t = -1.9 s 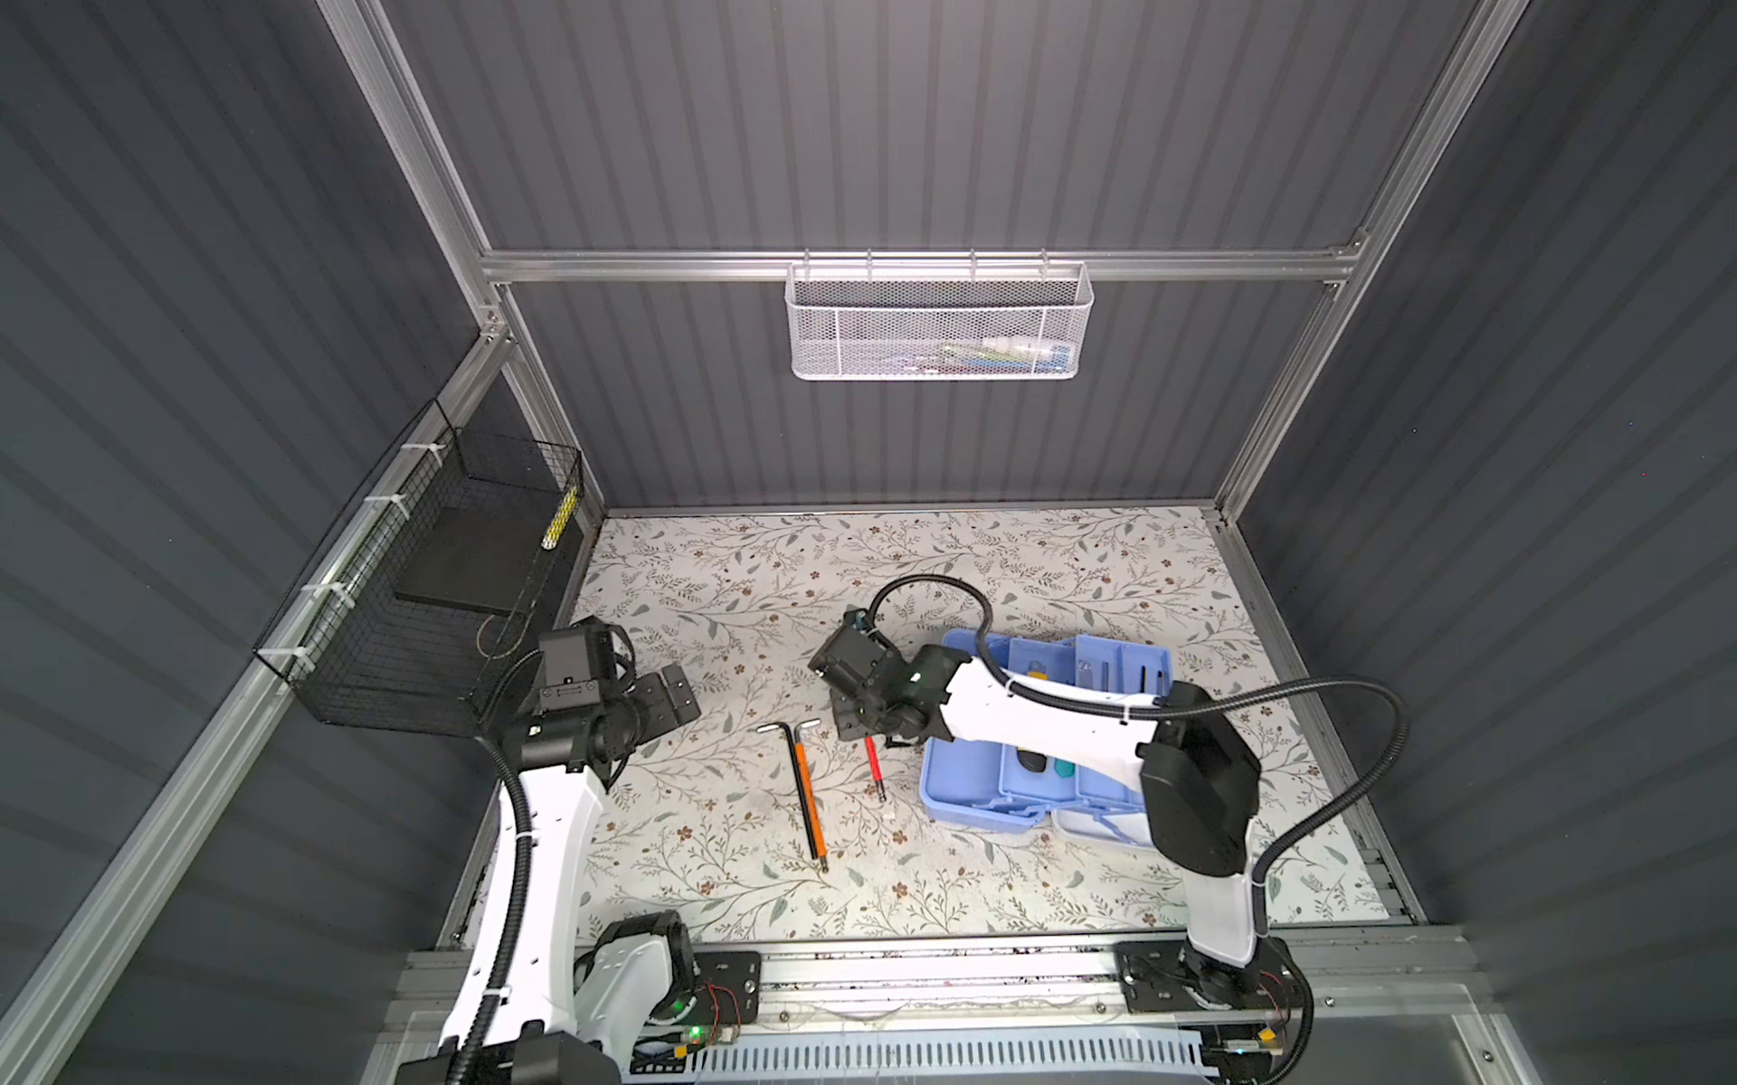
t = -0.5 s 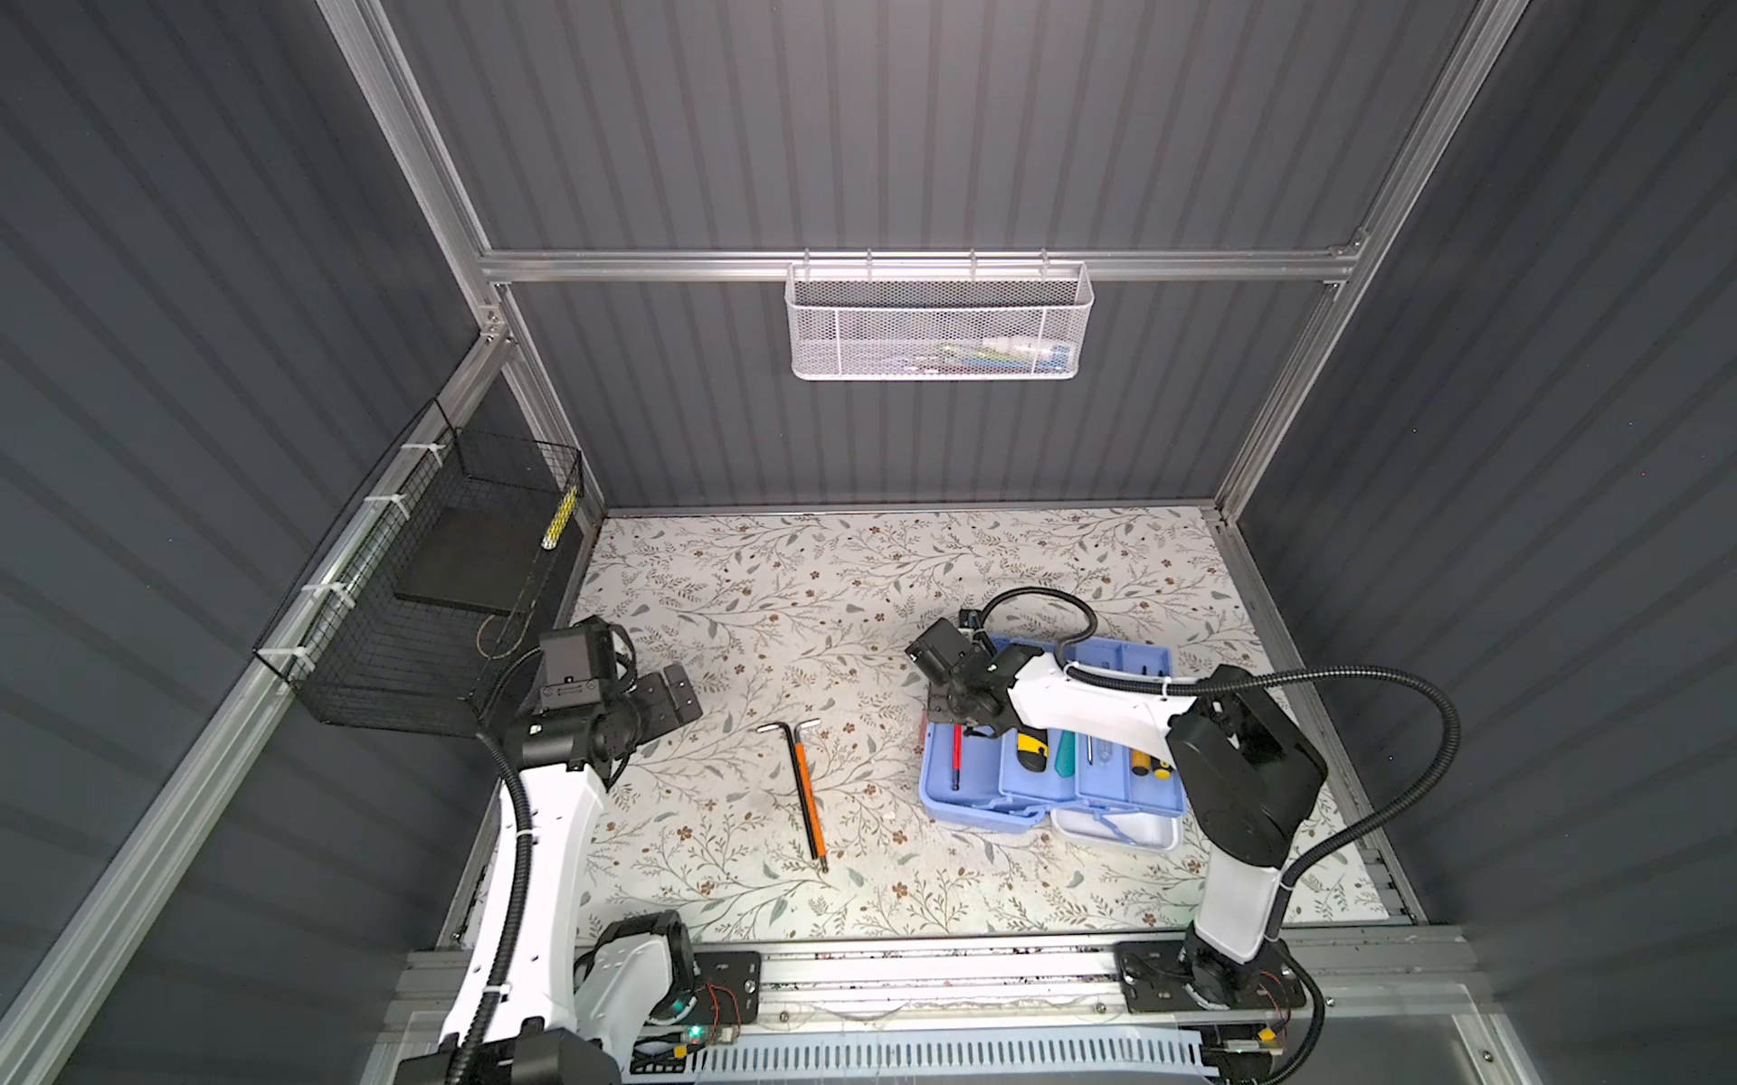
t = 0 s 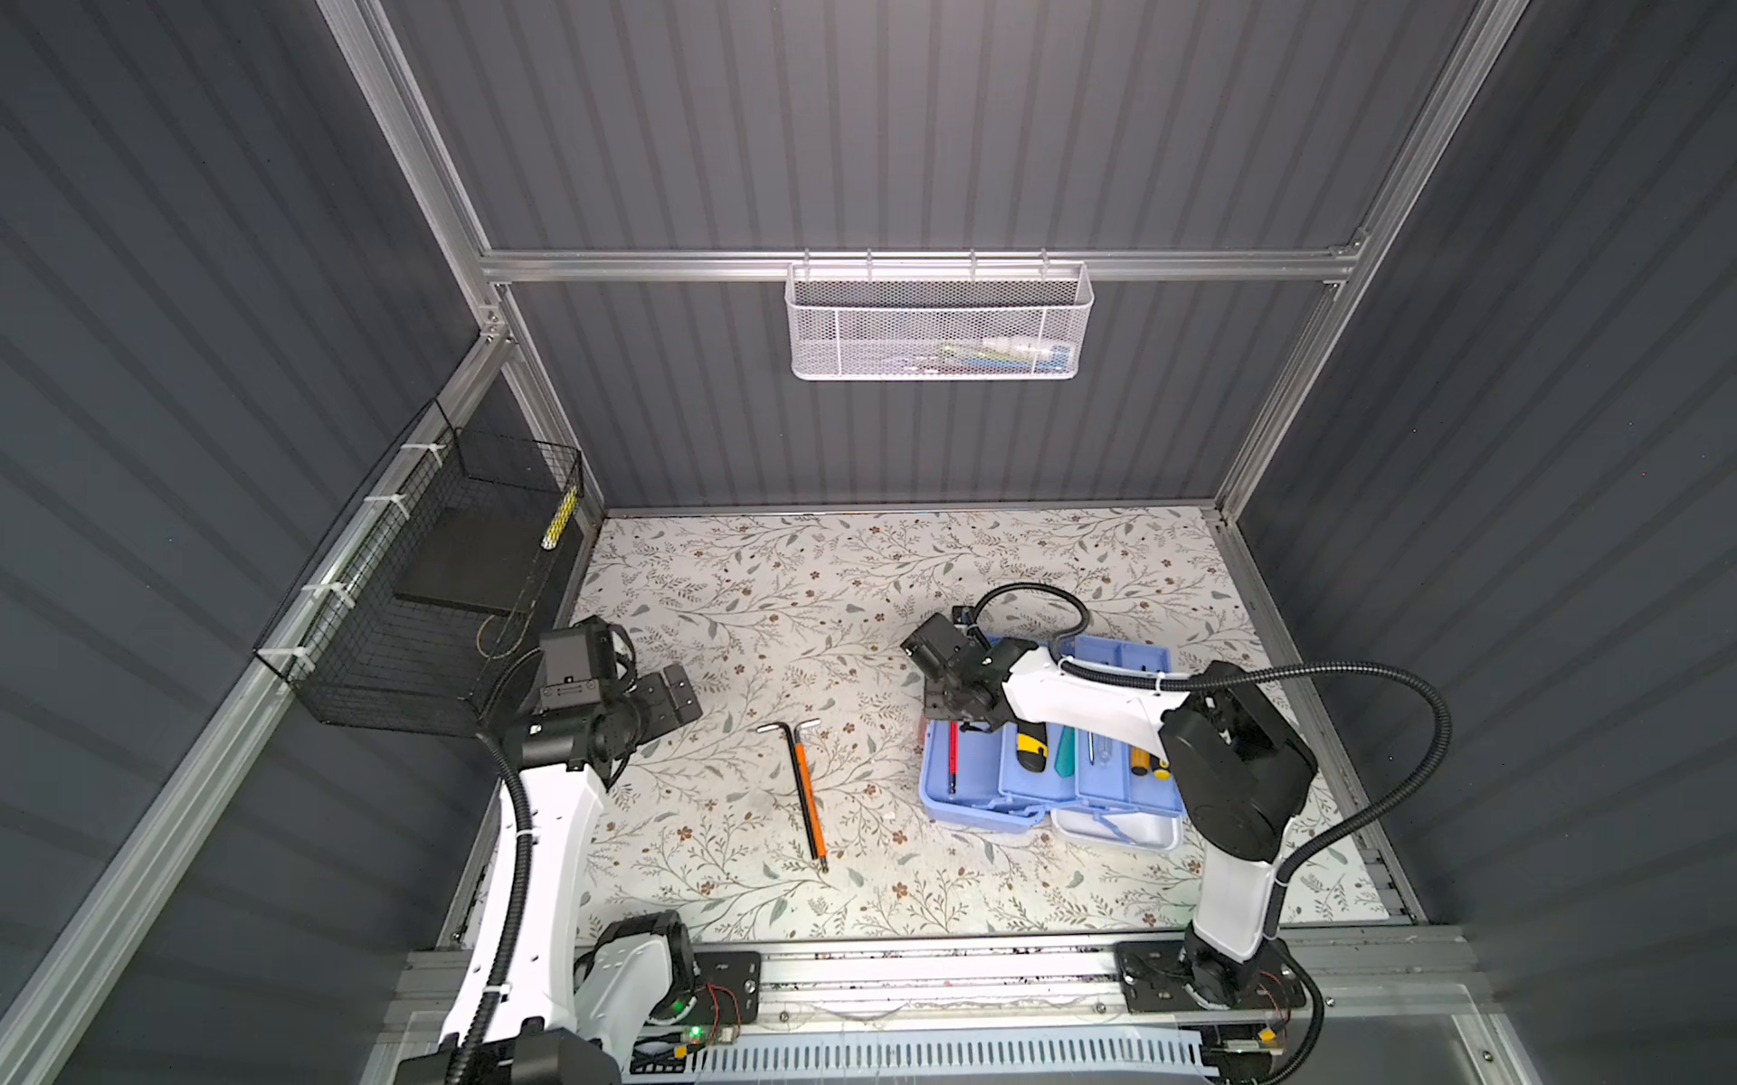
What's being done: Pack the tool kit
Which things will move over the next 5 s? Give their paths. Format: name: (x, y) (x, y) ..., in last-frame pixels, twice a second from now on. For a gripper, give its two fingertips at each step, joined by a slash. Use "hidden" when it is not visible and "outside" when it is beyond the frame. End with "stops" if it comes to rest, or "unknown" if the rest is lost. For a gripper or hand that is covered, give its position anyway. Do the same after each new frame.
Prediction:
orange hex key: (812, 795) (812, 795) (812, 795) (812, 795) (812, 795) (813, 795) (814, 795) (820, 795) (852, 787) (907, 739) (957, 729)
robot's right gripper: (942, 694)/(964, 694) (849, 695)/(878, 683) (790, 763)/(813, 747) (793, 774)/(813, 760) (795, 775)/(818, 759) (795, 761)/(815, 748) (802, 771)/(820, 759) (803, 765)/(816, 756) (829, 757)/(835, 754) (866, 680)/(873, 678) (956, 683)/(963, 682)

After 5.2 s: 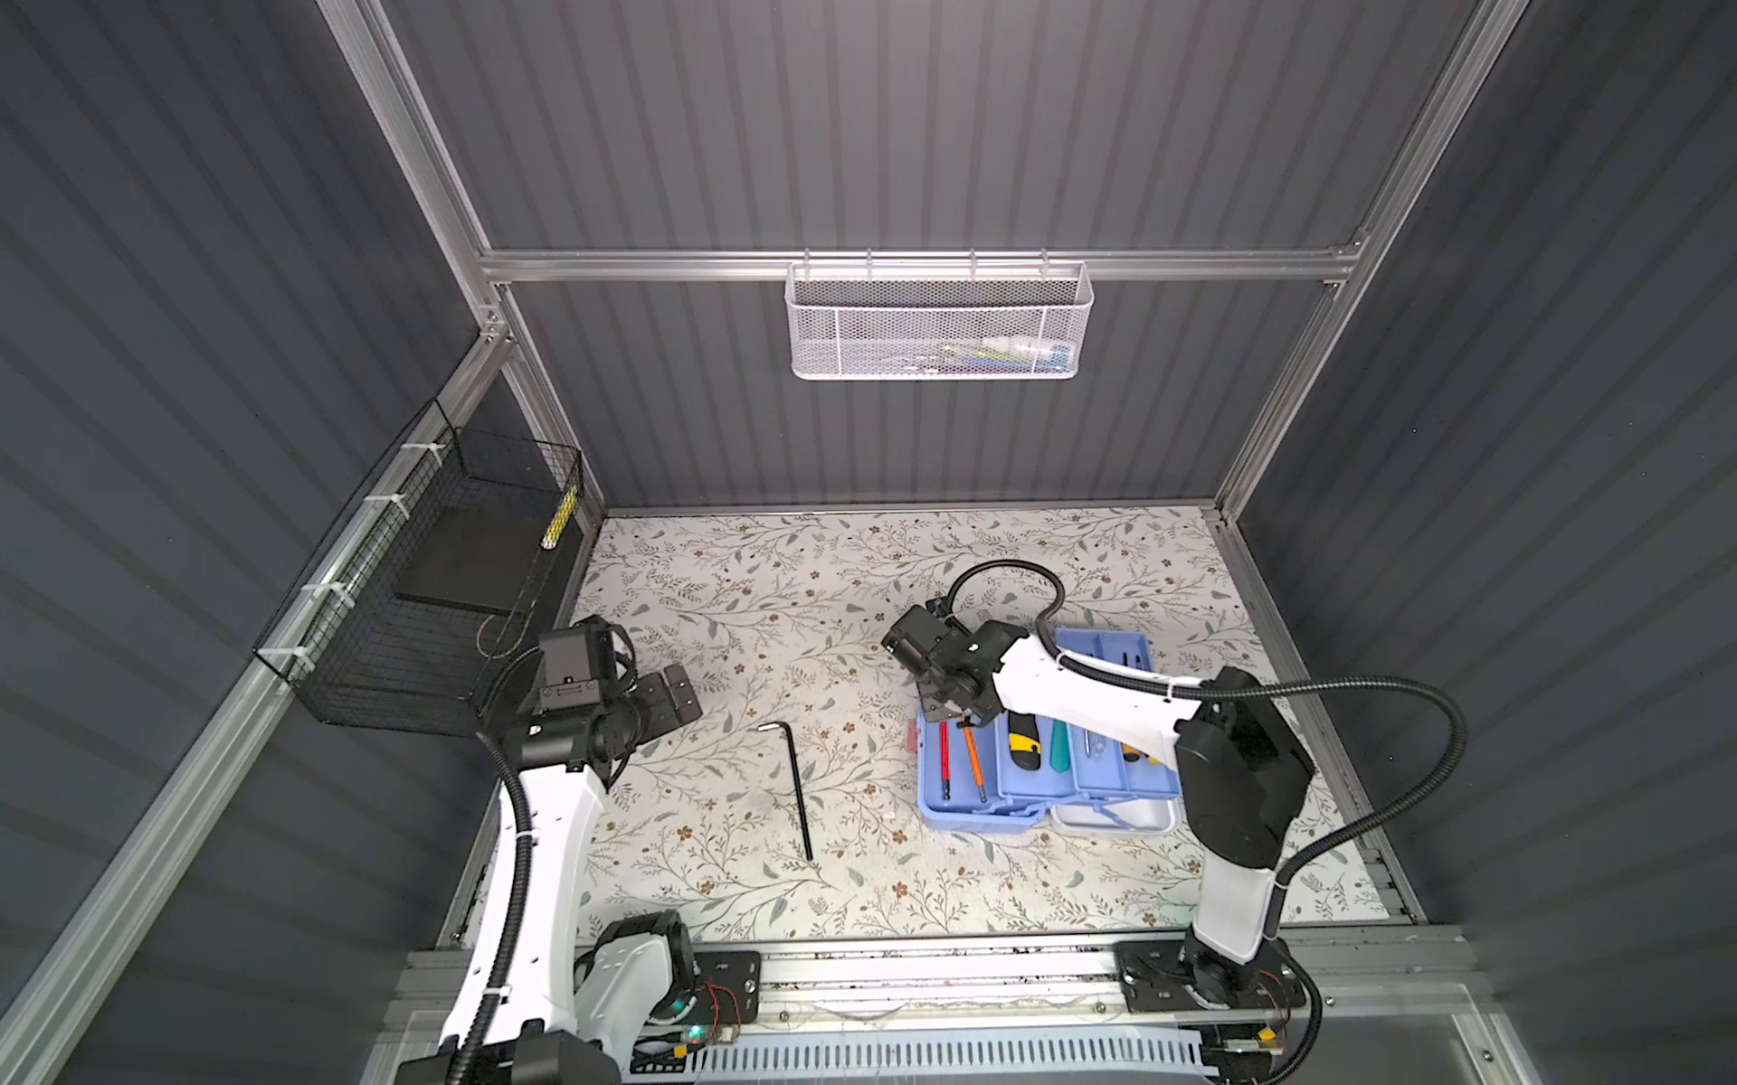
black hex key: (795, 784) (795, 784) (795, 784) (795, 784) (795, 784) (795, 784) (802, 780) (823, 770) (882, 743) (932, 723) (953, 730)
robot's right gripper: (954, 689)/(960, 687) (953, 701)/(960, 700) (956, 707)/(969, 705) (910, 689)/(938, 681) (769, 754)/(795, 737) (779, 762)/(802, 747) (784, 763)/(798, 754) (806, 752)/(810, 750) (826, 717)/(830, 715) (942, 668)/(947, 667) (965, 692)/(970, 691)

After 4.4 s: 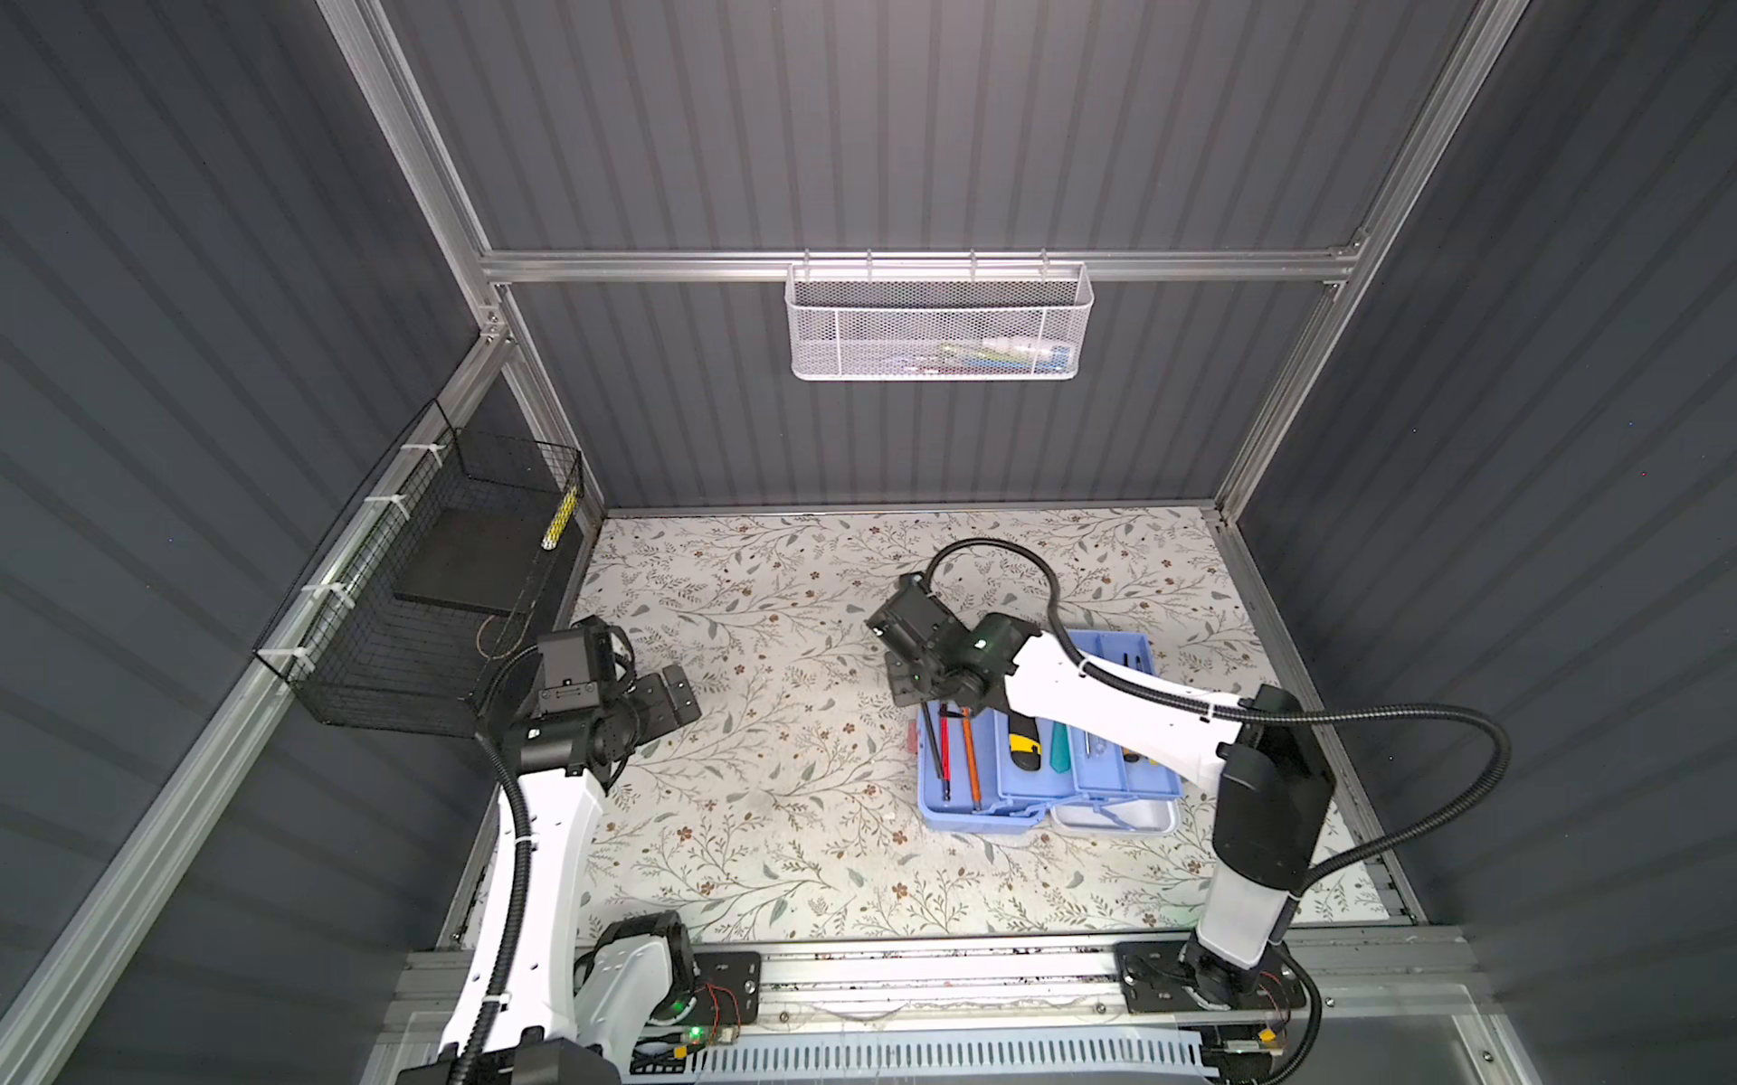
red hex key: (944, 741) (944, 741) (944, 741) (944, 741) (944, 741) (944, 741) (941, 742) (923, 748) (882, 757) stops
orange hex key: (969, 743) (969, 743) (969, 743) (969, 743) (969, 743) (969, 743) (965, 744) (947, 748) (901, 754) stops
black hex key: (928, 722) (949, 728) (969, 735) (980, 736) (985, 732) (985, 732) (982, 733) (963, 736) (917, 741) stops
blue toolbox with white lid: (1045, 732) (1045, 732) (1045, 732) (1045, 732) (1045, 732) (1045, 732) (1040, 732) (1019, 733) (972, 735) stops
robot's left gripper: (615, 722)/(686, 690) (615, 722)/(687, 690) (615, 722)/(687, 691) (616, 722)/(687, 690) (646, 707)/(714, 680) (834, 682)/(901, 689) (869, 694)/(933, 707) (822, 710)/(888, 717) (771, 673)/(842, 671) (758, 703)/(782, 700) (821, 704)/(822, 704)
robot's right gripper: (911, 667)/(916, 666) (965, 684)/(970, 684) (970, 701)/(975, 700) (968, 703)/(977, 701) (948, 670)/(972, 667) (1084, 672)/(1120, 676) (1120, 704)/(1158, 713) (1114, 706)/(1151, 716) (1126, 668)/(1154, 683) (1132, 697)/(1151, 712) (1116, 709)/(1118, 710)

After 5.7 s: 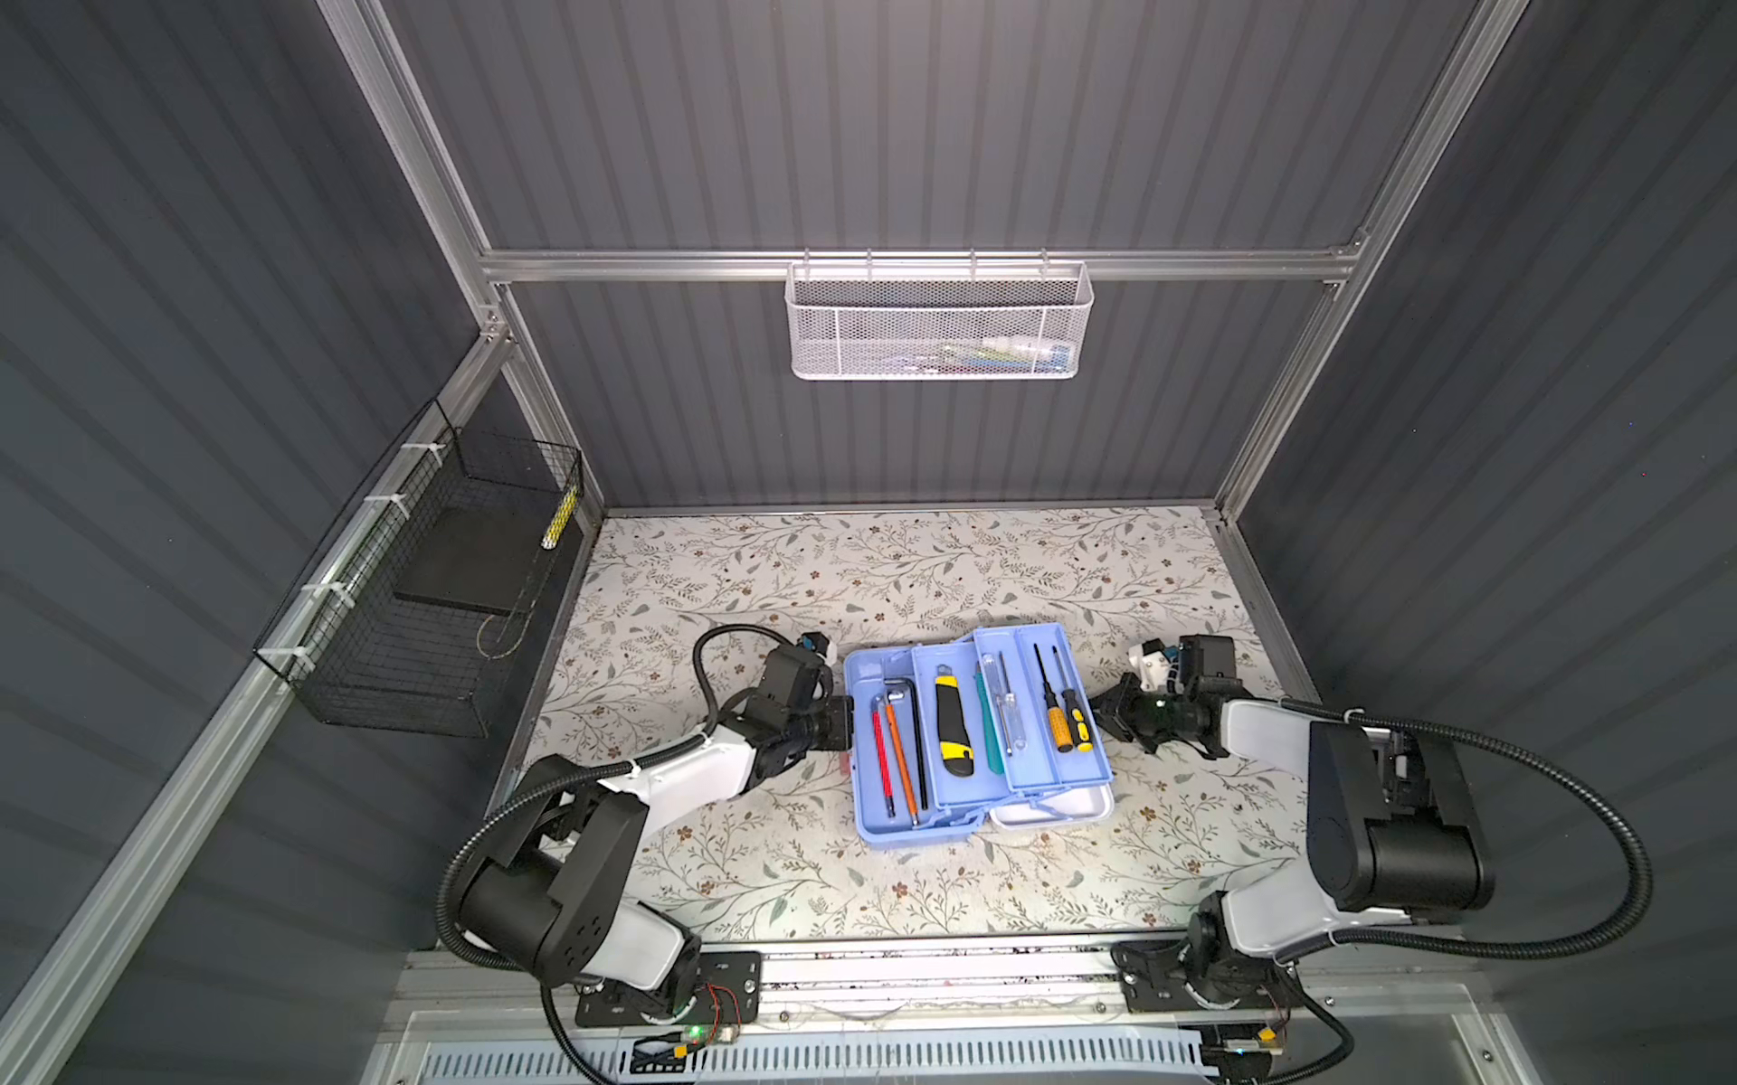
blue toolbox with white lid: (972, 735) (972, 735) (976, 735) (980, 735) (980, 735) (979, 737) (974, 745) (972, 744) (955, 739) (928, 745) (907, 754)
robot's left gripper: (849, 715)/(850, 715) (852, 717)/(853, 717) (857, 713)/(858, 713) (854, 718)/(855, 718) (852, 715)/(853, 715) (854, 720)/(855, 720) (854, 726)/(855, 726) (853, 727)/(854, 727) (852, 726)/(853, 726) (832, 727)/(834, 727) (784, 738)/(789, 738)
robot's right gripper: (1080, 709)/(1081, 710) (1075, 709)/(1076, 710) (1072, 700)/(1073, 700) (1095, 681)/(1100, 684) (1107, 706)/(1111, 709) (1081, 722)/(1082, 724) (1078, 730)/(1079, 731) (1080, 701)/(1081, 703) (1023, 670)/(1025, 672) (931, 656)/(934, 657) (866, 665)/(875, 666)

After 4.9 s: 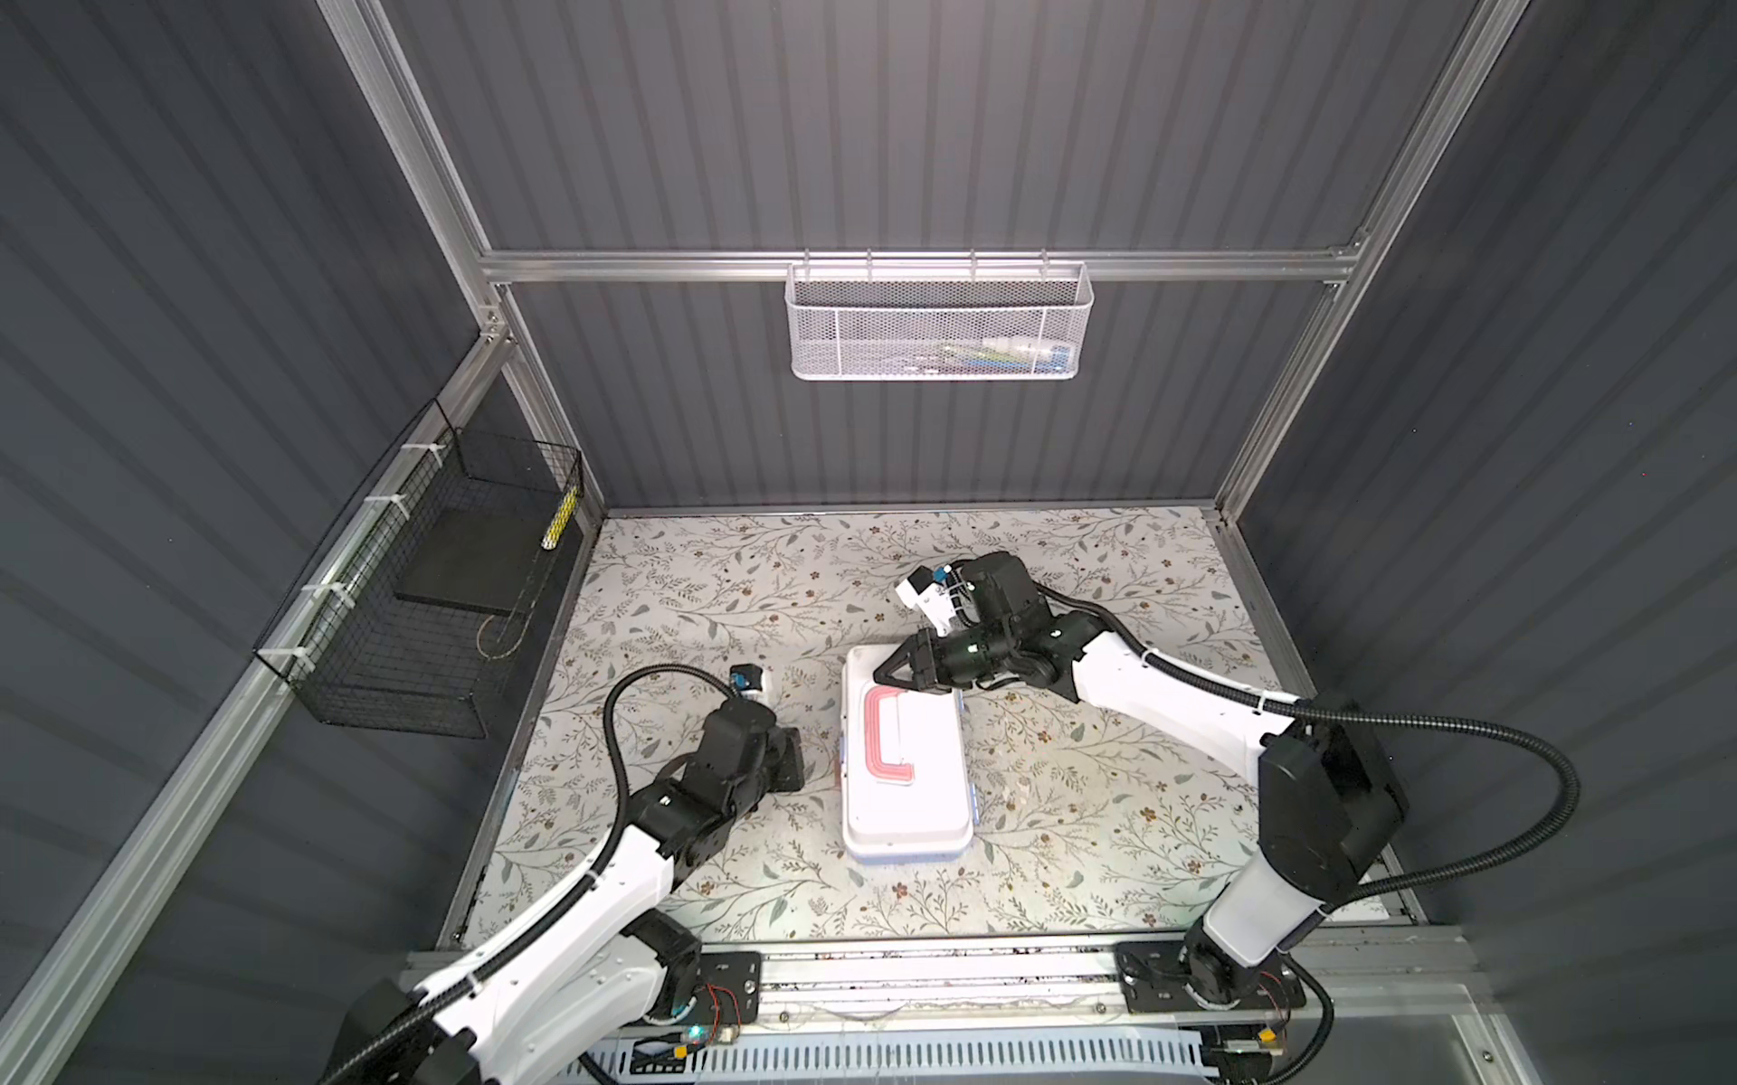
blue toolbox with white lid: (907, 754) (907, 754) (907, 754) (907, 754) (930, 746) (968, 745) (994, 751) stops
robot's left gripper: (790, 737)/(791, 737) (793, 735)/(824, 735) (828, 726)/(859, 729) (851, 744)/(877, 747) (870, 743)/(897, 746) (906, 754)/(935, 761) (898, 757)/(966, 780) (802, 769)/(876, 786) (866, 767)/(933, 795) (847, 768)/(916, 792) (839, 788)/(905, 814)
robot's right gripper: (874, 677)/(880, 678) (930, 673)/(959, 669) (978, 741)/(1012, 738) (966, 734)/(996, 733) (968, 695)/(1001, 693) (969, 677)/(1000, 673) (985, 689)/(1018, 682) (1004, 680)/(1045, 666) (995, 679)/(1030, 677) (973, 674)/(1003, 672) (976, 679)/(1006, 677)

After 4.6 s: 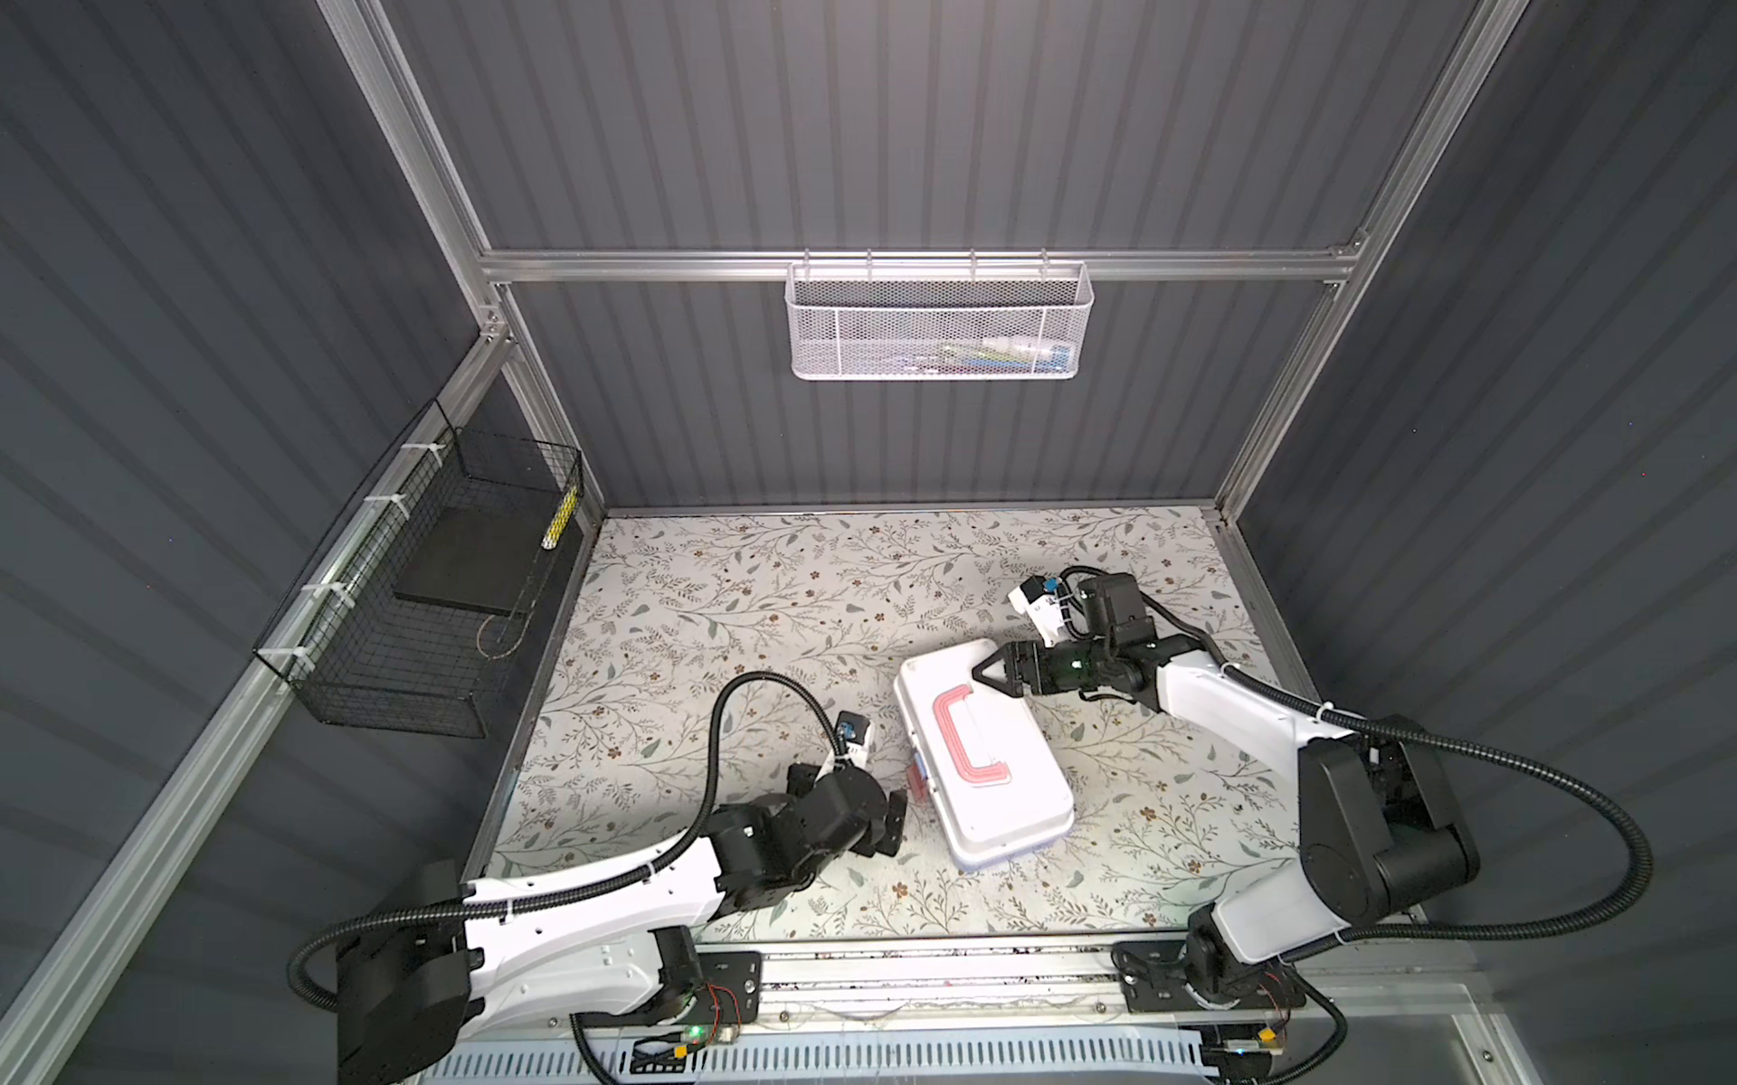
robot's left gripper: (833, 773)/(903, 795) (847, 789)/(912, 817) (861, 795)/(923, 826) (860, 779)/(923, 805) (851, 771)/(914, 794) (832, 757)/(895, 771) (843, 748)/(898, 749) (864, 762)/(904, 759) (874, 762)/(905, 759) (888, 762)/(911, 760) (901, 766)/(915, 765)

